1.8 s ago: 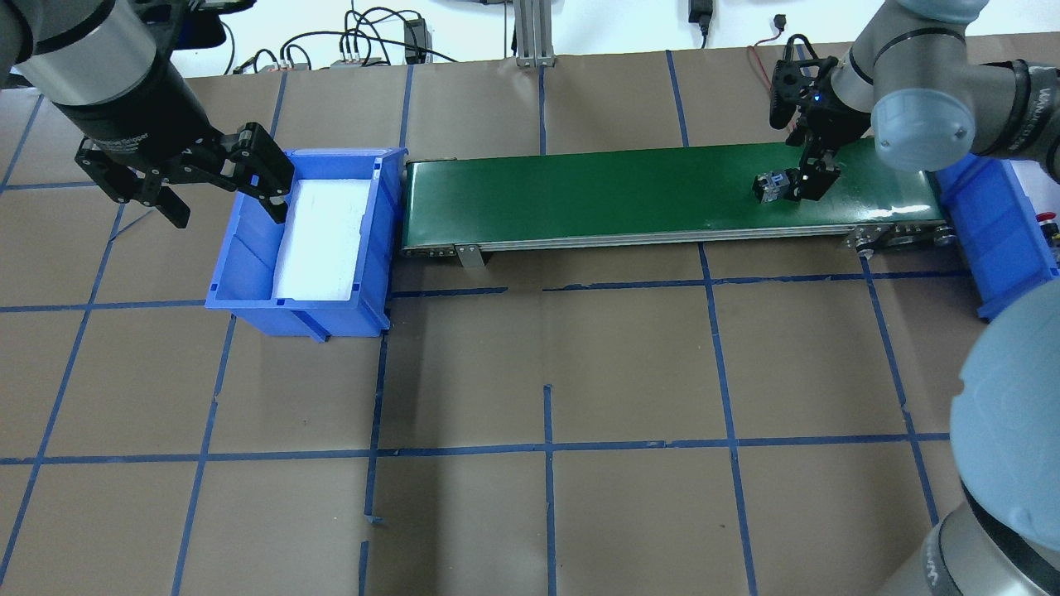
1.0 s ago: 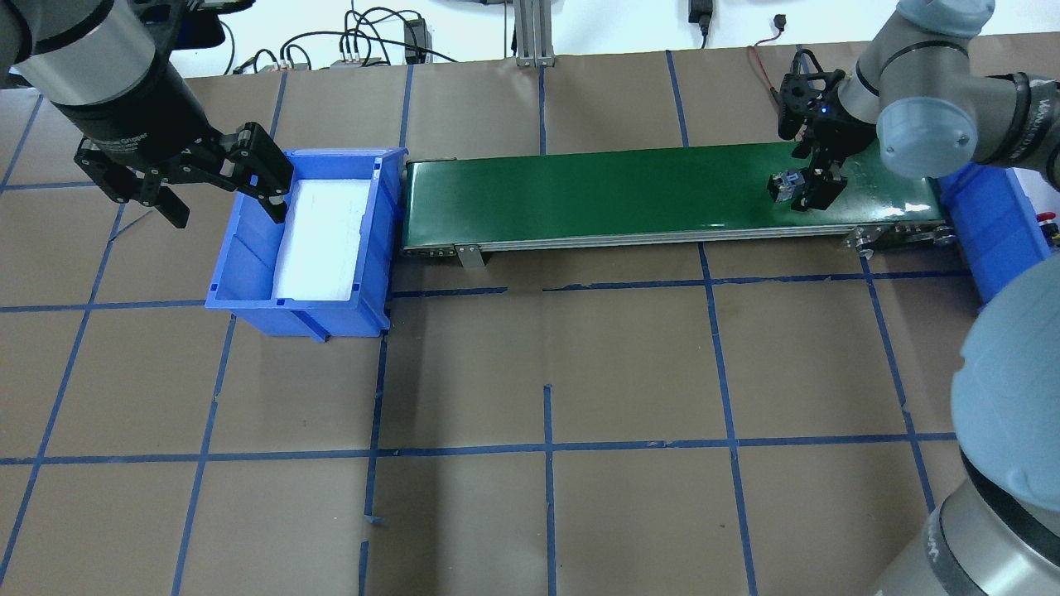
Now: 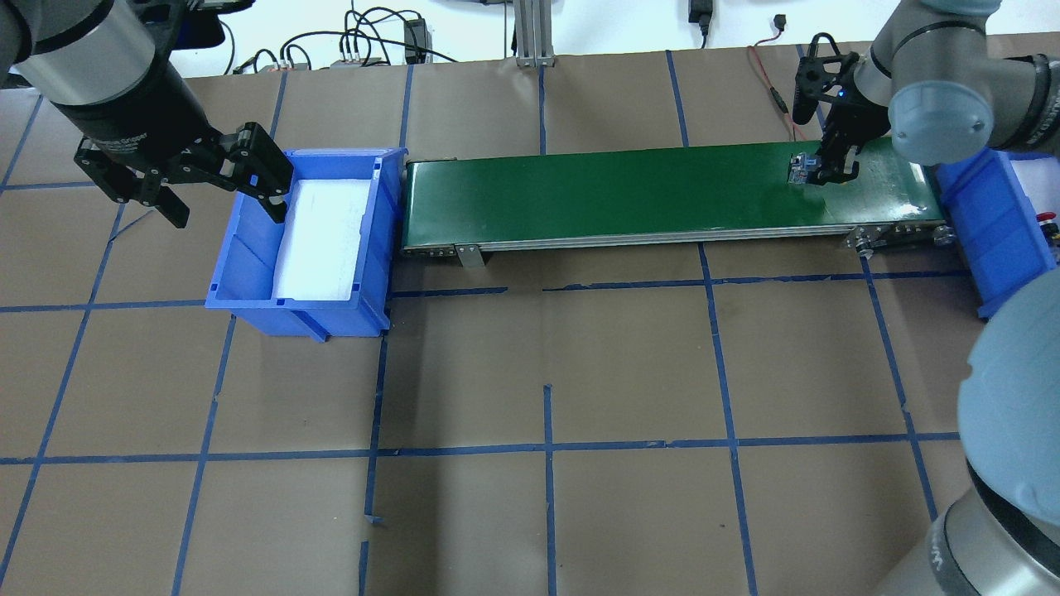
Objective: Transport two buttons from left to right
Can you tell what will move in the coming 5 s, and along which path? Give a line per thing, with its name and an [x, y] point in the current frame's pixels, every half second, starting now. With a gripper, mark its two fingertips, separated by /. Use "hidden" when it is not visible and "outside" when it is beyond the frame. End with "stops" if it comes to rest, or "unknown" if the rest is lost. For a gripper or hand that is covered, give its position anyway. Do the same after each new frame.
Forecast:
yellow-capped push button: [812, 169] [920, 127] [1009, 104] hidden hidden hidden hidden hidden [1057, 175] [1052, 178] [1044, 181]
robot's right gripper: [819, 180]/[821, 163] [933, 140]/[938, 121] outside outside outside outside outside outside [1054, 183]/outside [1044, 179]/outside [1035, 184]/[1056, 182]

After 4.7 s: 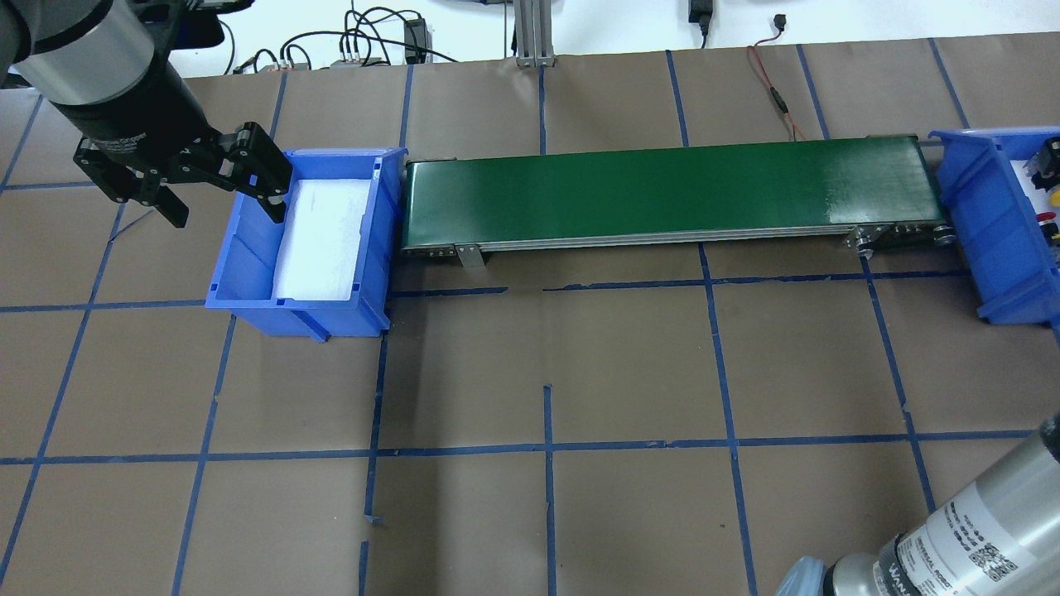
robot's right gripper: [1040, 181]/outside [1033, 184]/[1054, 183] [1027, 184]/[1047, 182] [1007, 169]/[1043, 166] [1020, 155]/outside outside [1052, 147]/outside [899, 126]/[982, 126] [757, 130]/[843, 130] [670, 156]/[756, 153] [668, 191]/[751, 185]

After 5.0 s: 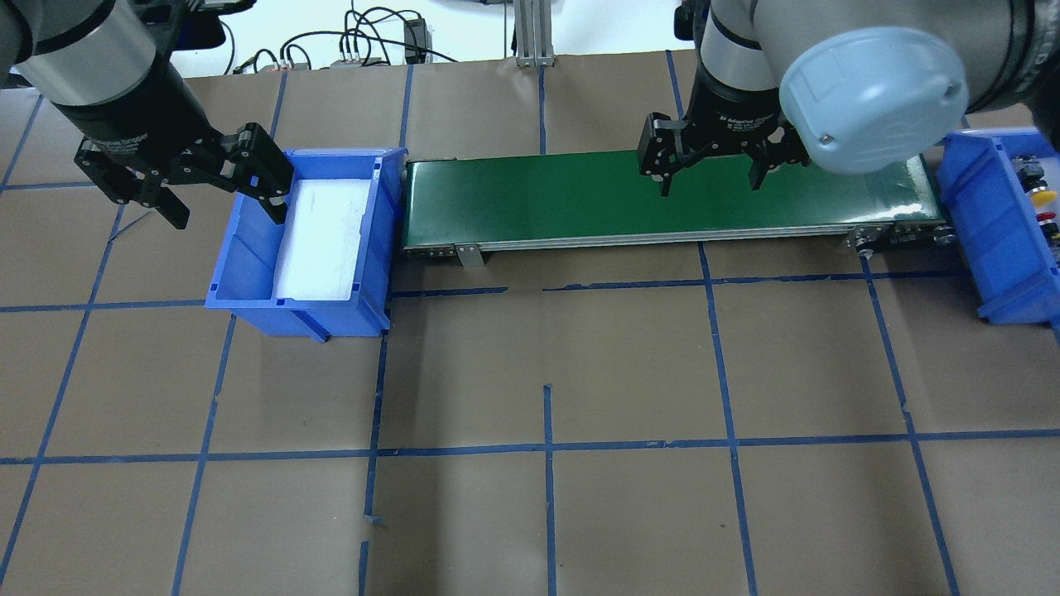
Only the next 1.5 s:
robot's right gripper: [667, 190]/[750, 184] [703, 189]/[784, 183] stops

